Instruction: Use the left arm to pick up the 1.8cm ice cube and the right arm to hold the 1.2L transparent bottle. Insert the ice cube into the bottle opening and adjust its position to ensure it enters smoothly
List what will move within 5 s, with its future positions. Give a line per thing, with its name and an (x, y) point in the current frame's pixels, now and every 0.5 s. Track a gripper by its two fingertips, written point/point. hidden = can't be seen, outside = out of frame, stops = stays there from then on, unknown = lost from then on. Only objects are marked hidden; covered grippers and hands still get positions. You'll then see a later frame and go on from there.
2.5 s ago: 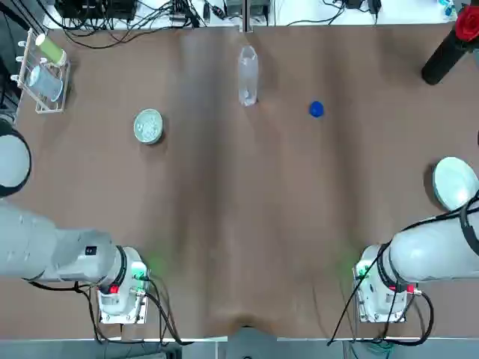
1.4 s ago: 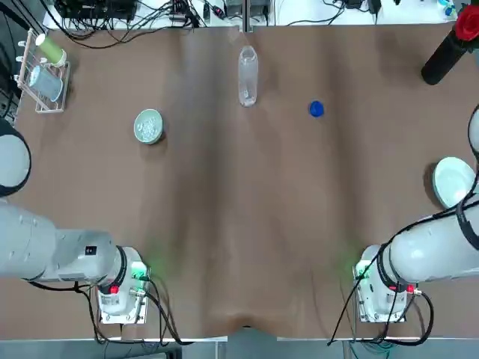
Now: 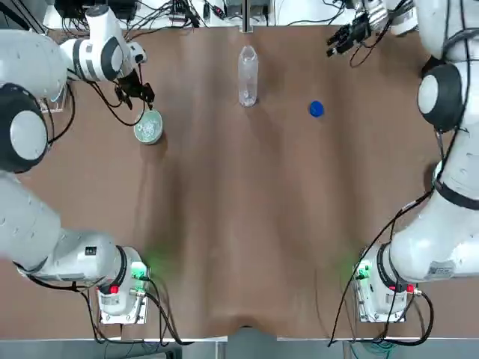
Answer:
small ice cube: (151, 126) (151, 126) (151, 126) (151, 126) (151, 126) (151, 125) (149, 122) (151, 103) (155, 78) (163, 53) (190, 33)
left gripper: (131, 108)/(151, 108) (136, 119)/(155, 118) (139, 125)/(158, 125) (141, 126)/(158, 126) (145, 126)/(157, 126) (146, 125)/(155, 125) (145, 122)/(152, 122) (148, 102)/(155, 103) (151, 77)/(159, 78) (159, 52)/(167, 53) (186, 32)/(194, 33)
right gripper: (327, 43)/(327, 55) (302, 51)/(304, 68) (282, 60)/(283, 80) (269, 66)/(269, 87) (263, 65)/(262, 86) (258, 66)/(257, 87) (257, 68)/(255, 89) (256, 69)/(254, 90) (255, 71)/(252, 92) stops

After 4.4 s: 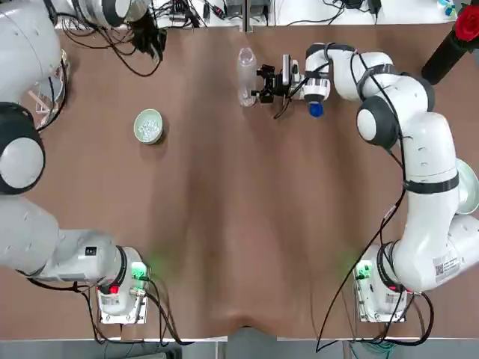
small ice cube: (157, 59) (184, 34) (210, 31) (229, 32) (243, 37) (248, 47) (248, 50) (247, 52) (247, 94) stops
left gripper: (153, 58)/(162, 59) (181, 33)/(189, 34) (207, 31)/(215, 31) (225, 32)/(233, 31) (239, 37)/(247, 35) (244, 47)/(251, 46) (244, 50)/(252, 49) (242, 51)/(252, 49) (236, 55)/(255, 43) (227, 55)/(249, 43) (192, 45)/(218, 38)
right gripper: (254, 72)/(251, 93) (254, 72)/(251, 93) (254, 72)/(251, 93) (254, 72)/(251, 93) (254, 72)/(251, 93) (254, 72)/(251, 93) (254, 72)/(251, 93) (254, 72)/(251, 93) (255, 71)/(251, 92) (260, 65)/(257, 86) (267, 63)/(266, 82)

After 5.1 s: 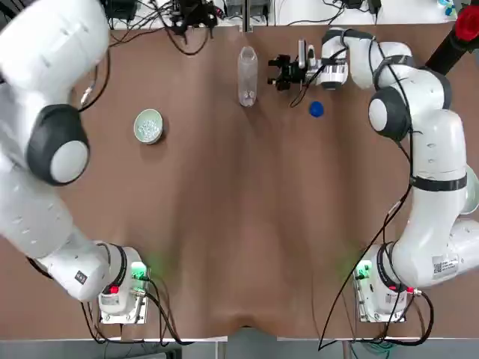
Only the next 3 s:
left gripper: (186, 43)/(212, 37) (138, 27)/(167, 25) outside outside outside outside outside
right gripper: (268, 63)/(267, 82) (285, 50)/(286, 65) (319, 34)/(320, 46) (357, 18)/(357, 28) (381, 11)/(381, 19) (402, 6)/(401, 14) (422, 2)/(421, 8)

